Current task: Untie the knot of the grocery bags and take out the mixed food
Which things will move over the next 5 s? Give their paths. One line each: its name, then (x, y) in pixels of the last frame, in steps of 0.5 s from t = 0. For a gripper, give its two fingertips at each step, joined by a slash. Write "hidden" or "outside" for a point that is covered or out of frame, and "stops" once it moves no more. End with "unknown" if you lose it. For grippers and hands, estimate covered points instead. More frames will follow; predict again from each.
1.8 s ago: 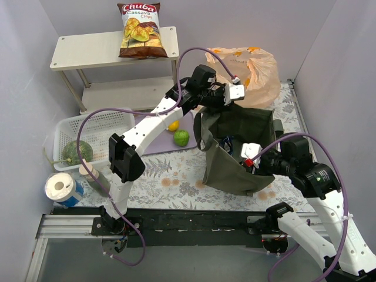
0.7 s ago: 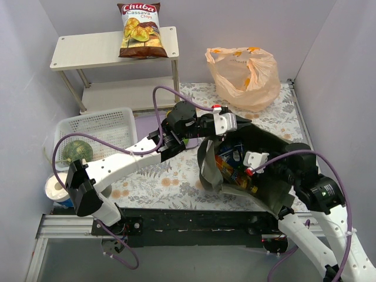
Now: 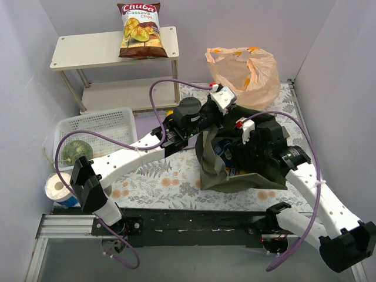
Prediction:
olive green canvas bag: (241, 152) (238, 148) (234, 143) (230, 141) stops
blue chip bag: (226, 152) (232, 143) (246, 110) (243, 71) (247, 54) (238, 66) (235, 65) (208, 48) (159, 26) (86, 9) (83, 23)
robot's left gripper: (236, 104)/(237, 105) (231, 101)/(232, 102) (226, 95)/(227, 96) (206, 68)/(223, 86) (213, 62)/(229, 87) (225, 66)/(233, 79) (230, 74)/(231, 75) (198, 32)/(199, 33) (153, 10)/(154, 10) outside (71, 8)/(72, 8)
robot's right gripper: (231, 160)/(241, 152) (229, 153)/(229, 153) (252, 112)/(252, 112) (247, 68)/(247, 68) (261, 40)/(261, 40) (239, 68)/(239, 68) (237, 68)/(237, 68) (256, 39)/(286, 28) (256, 55)/(285, 45) (237, 84)/(259, 67) (233, 89)/(254, 72)

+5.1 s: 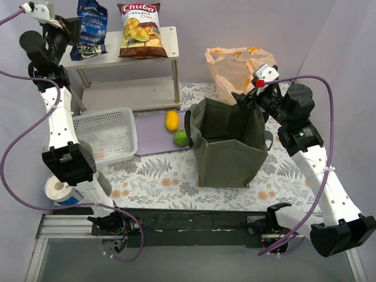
olive green canvas bag: (229, 141) (229, 141) (229, 141) (229, 141) (230, 142) (233, 145) (244, 152) (255, 157) (256, 154) (253, 152) (253, 149)
blue chip bag: (90, 30) (92, 40) (92, 45) stops
orange drink bottle: hidden hidden hidden hidden hidden hidden hidden (243, 169) (247, 163) (247, 161) (248, 158)
robot's left gripper: (78, 18)/(79, 18) (81, 30)/(84, 31) (66, 32)/(86, 31) (159, 14)/(177, 38) (226, 77)/(230, 98) (233, 112)/(233, 113) (255, 111)/(255, 113) (267, 119)/(267, 121) (266, 118)/(266, 120) (258, 116)/(259, 117) (256, 116)/(257, 118)
robot's right gripper: (233, 91)/(253, 74) (233, 93)/(252, 76) (232, 93)/(251, 77) (237, 105)/(256, 89) (234, 138)/(247, 117) (234, 154)/(245, 133) (247, 161)/(259, 141) (256, 161)/(270, 142) (255, 163)/(266, 145) (253, 171)/(260, 151) (251, 170)/(254, 162)

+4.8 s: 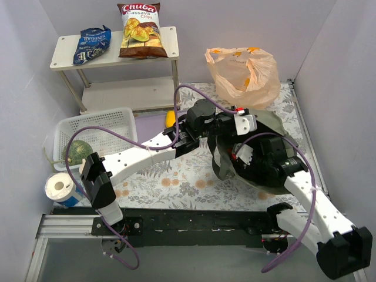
olive green canvas bag: (254, 152) (251, 146) (255, 143) (257, 145) (260, 147) stops
orange drink bottle: (248, 160) (247, 155) (256, 144) (244, 129) (233, 114) (225, 107) (218, 105) (192, 98) (165, 92) (148, 87) (152, 85)
robot's left gripper: (258, 117)/(258, 119) (254, 104)/(255, 105) (238, 59)/(250, 76) (227, 74)/(227, 95) (227, 94)/(229, 106) (226, 110)/(226, 111) (220, 110)/(221, 113) (176, 101)/(184, 107) (156, 95)/(165, 96) (145, 84)/(153, 84) (153, 75)/(161, 75)
robot's right gripper: (250, 174)/(257, 155) (256, 165)/(258, 153) (260, 142)/(260, 130) (247, 107)/(245, 99) (236, 104)/(234, 97) (227, 98)/(225, 91) (242, 88)/(242, 73) (267, 82)/(276, 66) (269, 82)/(277, 64) (268, 88)/(273, 68) (267, 96)/(271, 76)

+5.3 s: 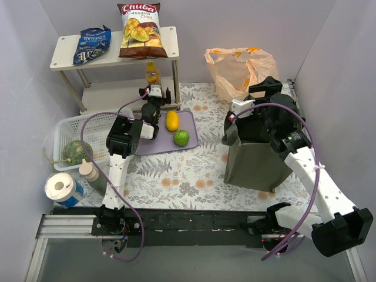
olive green canvas bag: (261, 148) (261, 148) (262, 147) (264, 145) (264, 145) (265, 143) (263, 135) (253, 125) (243, 122) (241, 117) (241, 120)
orange plastic bag: (244, 78) (244, 78) (244, 78) (244, 78) (244, 78) (244, 78) (242, 76) (238, 72) (237, 70) (238, 70) (240, 71)
robot's left gripper: (150, 86)/(168, 87) (150, 92)/(169, 94) (150, 80)/(170, 83) (191, 107)/(202, 122) (190, 111)/(201, 126) (193, 104)/(204, 119) (199, 81)/(210, 99) (230, 91)/(234, 112) (249, 112)/(248, 129) (250, 132)/(255, 152) (234, 124)/(235, 145)
robot's right gripper: (264, 97)/(268, 78) (265, 97)/(270, 77) (269, 101)/(283, 83) (294, 76)/(313, 54) (278, 102)/(291, 79) (268, 111)/(276, 95) (271, 80)/(271, 80) (248, 84)/(248, 84) (255, 76)/(255, 76) (256, 92)/(256, 92) (252, 104)/(252, 104)

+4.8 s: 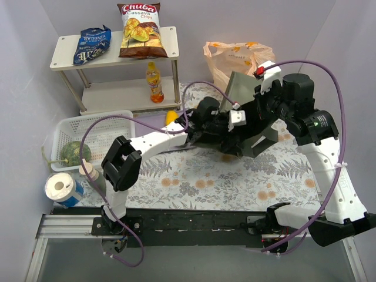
olive green canvas bag: (240, 116) (242, 126) (240, 130) (236, 132) (236, 132) (239, 130) (248, 126) (241, 128) (233, 136) (227, 140) (230, 140)
orange plastic bag: (239, 70) (241, 71) (241, 72) (241, 72) (241, 72) (242, 72) (243, 72) (244, 71) (244, 74) (241, 80) (238, 87)
robot's left gripper: (240, 129)/(242, 149) (234, 126)/(230, 149) (242, 133)/(239, 156) (239, 126)/(239, 146) (244, 126)/(242, 141) (235, 135)/(235, 136) (236, 126)/(236, 127) (240, 137)/(240, 149) (238, 133)/(239, 147) (229, 138)/(230, 154) (235, 130)/(234, 150)
robot's right gripper: (253, 102)/(253, 102) (251, 98)/(251, 98) (247, 97)/(247, 97) (242, 102)/(242, 102) (241, 106)/(241, 106) (244, 113)/(244, 113) (265, 128)/(265, 128) (250, 98)/(250, 98) (238, 100)/(238, 100) (237, 103)/(237, 103) (233, 108)/(233, 108)

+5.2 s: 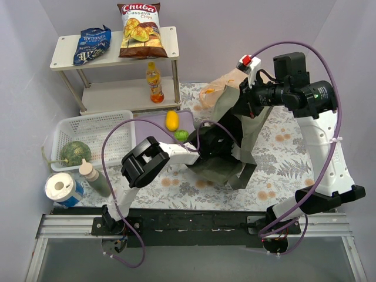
olive green canvas bag: (231, 140) (234, 137) (235, 137) (235, 135) (234, 139) (233, 144) (235, 142) (239, 133) (247, 127) (252, 127) (254, 127)
green glass bottle: hidden hidden hidden hidden hidden hidden (230, 147) (229, 149) (226, 156) (218, 164) (207, 173)
orange plastic bag: (236, 90) (238, 89) (238, 89) (239, 89) (238, 90) (239, 91) (241, 89) (244, 86) (248, 81) (252, 80) (253, 80)
robot's left gripper: (235, 130)/(234, 149) (238, 135)/(237, 141) (226, 140)/(226, 141) (231, 129)/(233, 145) (237, 130)/(238, 149) (249, 136)/(246, 149) (234, 142)/(232, 156) (229, 140)/(230, 157) (227, 147)/(227, 163) (223, 158)/(218, 173) (212, 169)/(204, 180)
robot's right gripper: (230, 110)/(230, 110) (231, 112)/(231, 112) (236, 107)/(236, 107) (238, 109)/(238, 109) (226, 116)/(226, 116) (210, 125)/(210, 125) (234, 125)/(234, 125) (249, 122)/(249, 122) (251, 122)/(251, 122) (248, 125)/(263, 115) (222, 136)/(231, 128)

